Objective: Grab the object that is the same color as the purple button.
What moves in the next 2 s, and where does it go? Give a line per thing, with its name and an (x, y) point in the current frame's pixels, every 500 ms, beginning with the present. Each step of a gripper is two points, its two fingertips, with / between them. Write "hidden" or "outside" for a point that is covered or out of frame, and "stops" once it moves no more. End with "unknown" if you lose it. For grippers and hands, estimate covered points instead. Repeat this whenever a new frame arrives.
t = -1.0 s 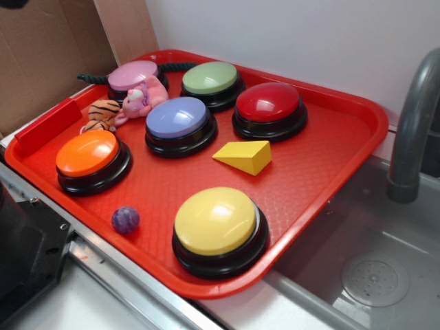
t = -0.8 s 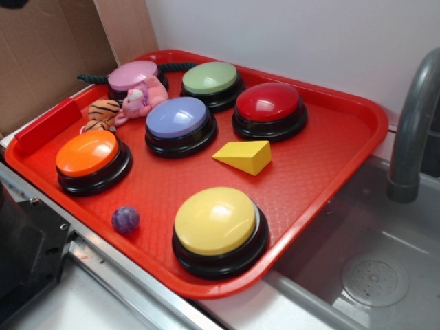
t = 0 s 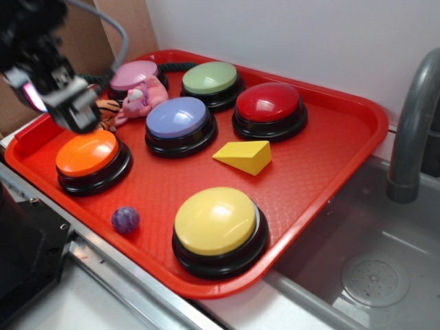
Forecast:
purple marbled ball: (125, 220) (125, 220) (125, 220) (120, 211) (115, 203)
robot's right gripper: (50, 100)/(83, 112) (112, 180)/(144, 199) (120, 208)/(152, 231) (121, 218)/(146, 236) (117, 202)/(139, 215)

